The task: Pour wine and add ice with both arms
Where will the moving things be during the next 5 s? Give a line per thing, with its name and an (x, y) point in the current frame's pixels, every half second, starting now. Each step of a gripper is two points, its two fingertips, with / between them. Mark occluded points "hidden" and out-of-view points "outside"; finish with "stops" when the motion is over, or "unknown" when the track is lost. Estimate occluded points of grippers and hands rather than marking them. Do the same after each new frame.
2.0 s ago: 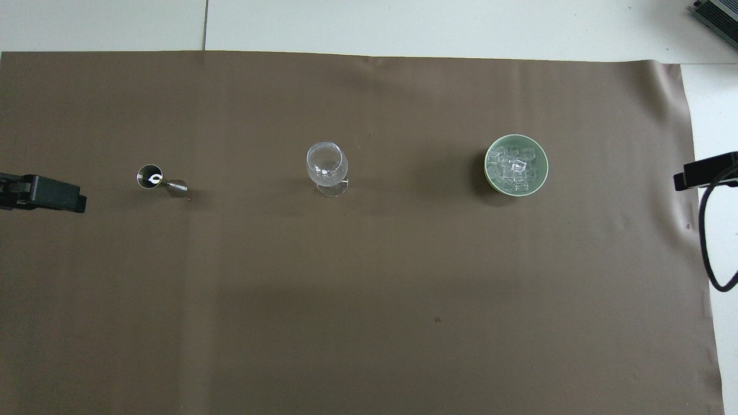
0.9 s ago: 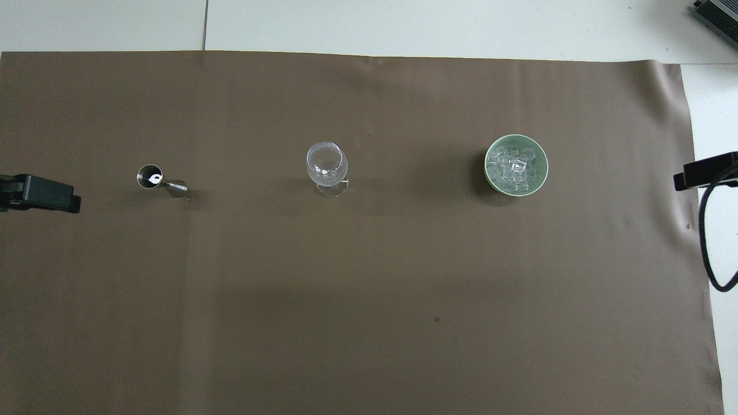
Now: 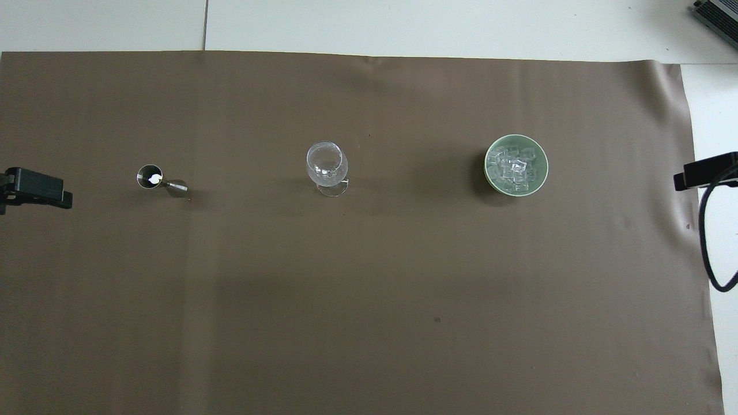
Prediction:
robot's left gripper: (64, 200)/(2, 207) (73, 208)/(17, 226) (68, 213)/(26, 246) (85, 203)/(56, 247) (96, 200)/(78, 246) (98, 195)/(84, 242) (105, 187)/(96, 234) (113, 186)/(108, 230) (124, 179)/(125, 220) (140, 165)/(145, 205) (154, 164)/(160, 202)

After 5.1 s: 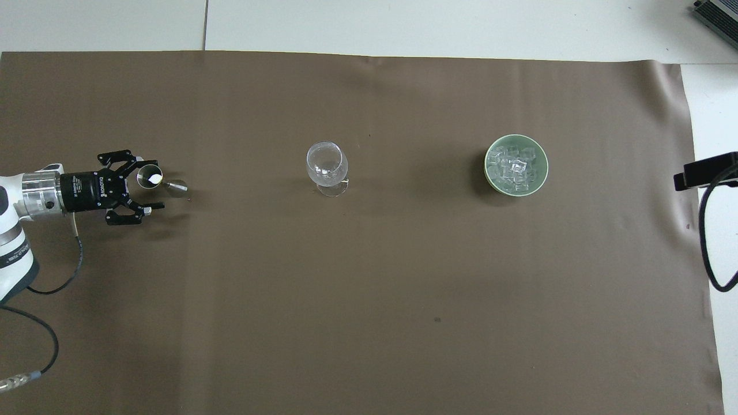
robot's left gripper: (156, 164)/(163, 202) (163, 164)/(170, 201) (161, 163)/(169, 200) (162, 162)/(170, 200) (168, 167)/(174, 195) (170, 170)/(175, 191) (171, 172)/(175, 189) (173, 176)/(175, 185) (174, 176)/(175, 185) (173, 174)/(174, 183) (167, 164)/(168, 174)

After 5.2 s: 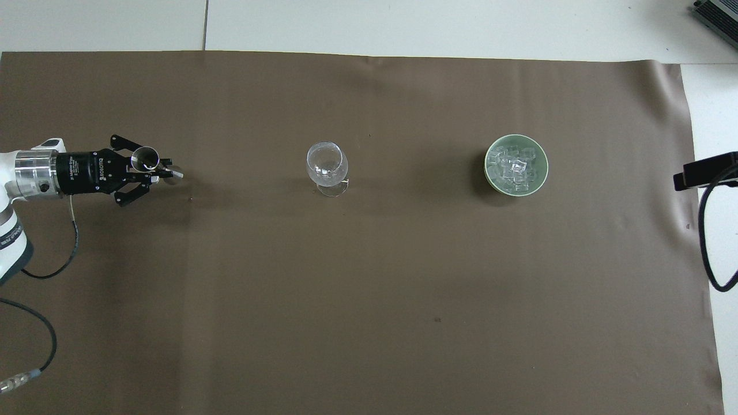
steel jigger: (156, 166) (162, 156) (175, 152) (188, 147) (221, 147) (246, 148) (259, 148) (272, 147) (285, 144) (287, 143) (293, 143)
robot's left gripper: (170, 162)/(171, 171) (176, 152)/(177, 163) (190, 148)/(191, 159) (202, 144)/(203, 155) (235, 147)/(234, 158) (260, 147)/(260, 158) (271, 149)/(271, 160) (275, 149)/(275, 160) (291, 146)/(291, 157) stops
robot's right gripper: outside/(680, 182) outside/(680, 182) outside/(680, 182) outside/(679, 182) outside/(688, 194) stops

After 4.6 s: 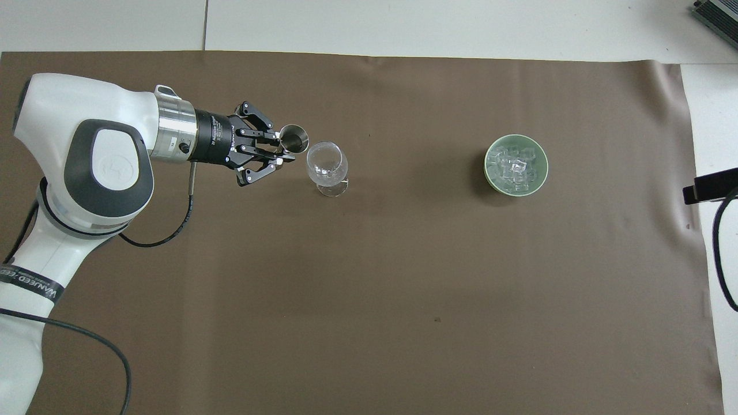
robot's left gripper: (291, 144)/(291, 155) (292, 143)/(292, 154) (293, 143)/(293, 154) (292, 142)/(292, 153) (297, 140)/(296, 152) (295, 137)/(294, 148) (295, 131)/(294, 143) (296, 130)/(294, 141) (293, 126)/(290, 137) (293, 123)/(289, 134) (290, 121)/(286, 131)
robot's right gripper: outside/(690, 195) outside/(690, 195) outside/(690, 195) outside/(690, 195) outside/(685, 196) (732, 199)/(666, 205) outside/(679, 202) outside/(681, 199) outside/(682, 201) outside/(703, 202) outside/(709, 201)

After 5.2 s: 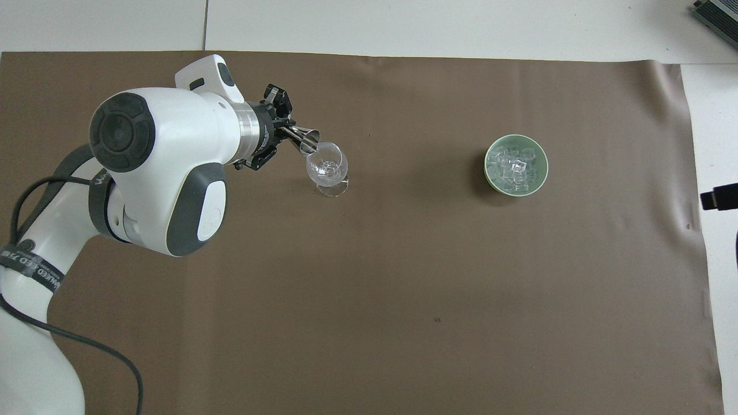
robot's right gripper: outside/(708, 200) outside/(710, 191) outside/(710, 181) outside/(705, 175) outside/(706, 176) outside/(712, 183) outside/(706, 184) outside/(700, 184) stops

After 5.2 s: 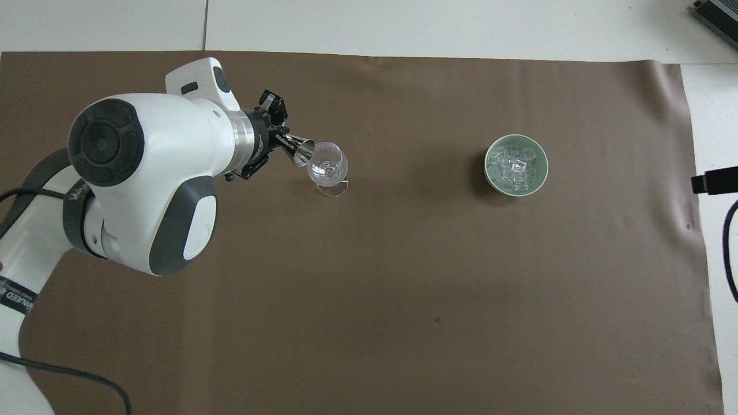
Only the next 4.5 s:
steel jigger: (295, 148) (272, 163) (249, 167) (214, 168) (188, 168) (186, 169) (176, 173) (166, 177) (163, 176) (159, 177)
robot's left gripper: (283, 127)/(278, 138) (265, 148)/(262, 160) (246, 162)/(244, 174) (220, 166)/(218, 178) (200, 168)/(198, 179) (201, 166)/(199, 177) (190, 174)/(188, 184) (179, 178)/(178, 188) stops
robot's right gripper: outside/(699, 184) outside/(698, 184) outside/(698, 184) outside/(700, 186) outside/(690, 186) outside/(686, 185) (721, 184)/(657, 186) (638, 178)/(583, 177) (589, 164)/(541, 161) (569, 164)/(525, 156)

